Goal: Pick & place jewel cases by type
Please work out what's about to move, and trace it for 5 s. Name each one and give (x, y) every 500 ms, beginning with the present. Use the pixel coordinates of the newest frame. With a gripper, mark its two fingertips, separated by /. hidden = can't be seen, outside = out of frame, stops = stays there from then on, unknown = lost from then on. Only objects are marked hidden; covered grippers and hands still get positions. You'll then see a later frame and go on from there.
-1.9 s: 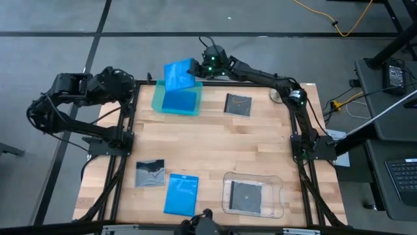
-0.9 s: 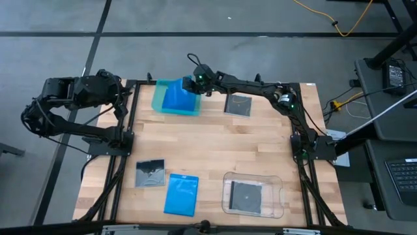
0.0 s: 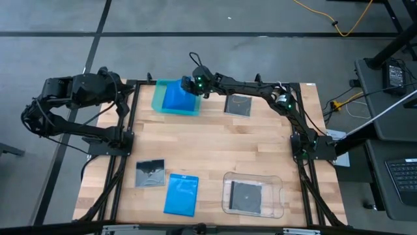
black CD jewel case: (150, 173) (150, 173) (150, 173) (150, 173) (150, 173) (150, 173) (150, 173) (150, 173) (150, 173) (151, 171) (165, 155)
robot's left gripper: (135, 88)/(136, 90) (135, 88)/(136, 90) (137, 87)/(138, 89) (137, 87)/(138, 89) (138, 86)/(139, 88) (137, 90)/(138, 92) (151, 125)/(152, 126) (158, 159)/(158, 159) (150, 172)/(150, 172) (152, 168)/(152, 168) (163, 150)/(163, 150)
robot's right gripper: (183, 89)/(185, 89) (182, 89)/(184, 90) (180, 91)/(184, 92) (183, 92)/(190, 95) (193, 85)/(201, 84) (206, 105)/(212, 97) (209, 116)/(211, 106) (212, 107)/(212, 105) (213, 116)/(213, 116) stops

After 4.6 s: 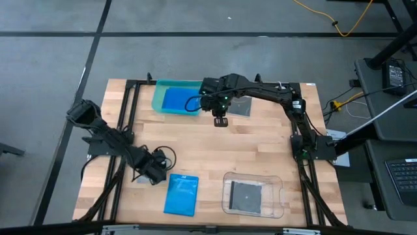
black CD jewel case: (151, 170) (169, 152) (177, 144) (180, 143) (180, 143) (180, 143) (181, 143) (185, 144) (190, 146) (191, 147) (192, 148)
robot's left gripper: (154, 165)/(154, 166) (168, 147)/(168, 147) (186, 138)/(186, 138) (173, 126)/(173, 126) (156, 136)/(157, 136) (160, 143)/(164, 145) (164, 140)/(170, 142) (175, 138)/(181, 139) (176, 137)/(181, 139) (174, 148)/(179, 150) (178, 147)/(183, 148)
robot's right gripper: (214, 116)/(214, 116) (215, 117)/(215, 117) (222, 125)/(222, 124) (223, 131)/(223, 131) (215, 133)/(215, 133) (213, 136)/(213, 136) (213, 138)/(213, 138) (213, 138)/(213, 138) (219, 149)/(219, 149) (216, 156)/(216, 156) (214, 155)/(214, 155)

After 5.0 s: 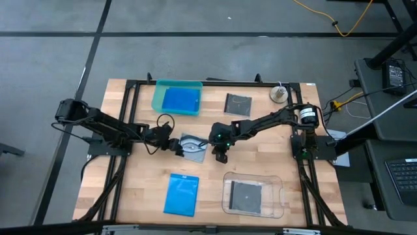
black CD jewel case: (192, 148) (198, 148) stops
robot's left gripper: (178, 147)/(183, 148) (184, 149)/(189, 149) (187, 149)/(192, 150) (184, 149)/(189, 151) (184, 149)/(189, 151) (187, 148)/(191, 150) (190, 144)/(192, 145) (190, 140)/(193, 142) (177, 136)/(181, 137) (184, 141)/(190, 144) (189, 142)/(195, 145)

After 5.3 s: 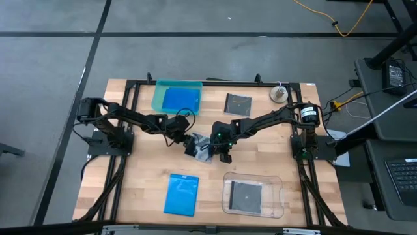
black CD jewel case: (201, 148) (201, 148) (200, 149) (199, 150) (201, 149) (202, 146) (202, 144) (201, 140) (192, 121) (189, 100) (186, 90)
robot's left gripper: (190, 143)/(195, 145) (195, 137)/(199, 140) (188, 140)/(193, 144) (183, 145)/(188, 148) (188, 147)/(192, 151) (194, 136)/(198, 138) (197, 141)/(200, 143) (197, 136)/(198, 137) (188, 118)/(188, 118) (181, 98)/(181, 98) (173, 91)/(173, 92)
robot's right gripper: (218, 154)/(218, 153) (219, 154)/(219, 153) (219, 154)/(219, 154) (218, 156)/(218, 156) (218, 156)/(218, 156) (218, 156)/(218, 156) (218, 156)/(218, 156) (218, 154)/(218, 154) (226, 137)/(226, 137) (227, 117)/(227, 116) (238, 93)/(238, 93)

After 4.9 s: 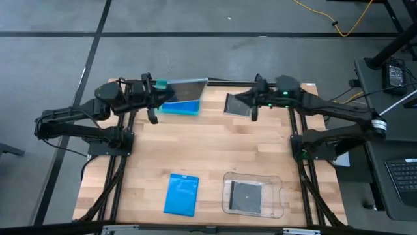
black CD jewel case: (186, 91) (186, 89) (185, 94) (181, 101) (180, 105) (180, 102) (182, 101) (189, 105) (200, 120) (203, 143) (209, 148)
robot's left gripper: (174, 91)/(174, 92) (170, 90)/(170, 92) (174, 102)/(174, 103) (168, 109)/(168, 109) (167, 113)/(168, 114) (167, 101)/(167, 102) (169, 100)/(169, 101) (176, 105)/(177, 106) (190, 118)/(190, 119) (190, 141)/(191, 142) (202, 143)/(202, 144)
robot's right gripper: (234, 96)/(234, 96) (246, 90)/(246, 90) (246, 91)/(246, 91) (247, 92)/(247, 91) (247, 92)/(247, 92) (245, 101)/(245, 101) (245, 102)/(245, 102) (245, 108)/(245, 107) (250, 123)/(247, 117) (240, 125)/(237, 119) (227, 138)/(225, 131)

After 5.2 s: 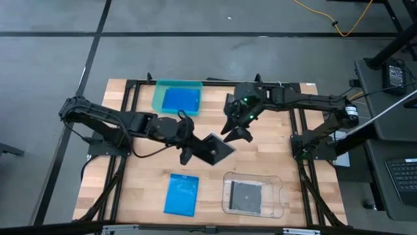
black CD jewel case: (214, 149) (216, 147) (219, 141) (221, 143) (223, 145) (247, 172) (248, 186) (247, 195) (248, 199) (250, 202) (250, 203)
robot's left gripper: (206, 144)/(206, 145) (208, 141)/(209, 142) (211, 135)/(211, 136) (211, 135)/(212, 136) (196, 148)/(196, 151) (183, 134)/(185, 138) (184, 131)/(185, 135) stops
robot's right gripper: (224, 143)/(222, 136) (227, 147)/(223, 142) (225, 146)/(223, 140) (223, 142)/(223, 142) (226, 144)/(226, 144) (253, 168)/(253, 168) (249, 182)/(249, 181) (249, 194)/(249, 193) (252, 196)/(252, 196) (252, 201)/(252, 200) (250, 203)/(250, 202)

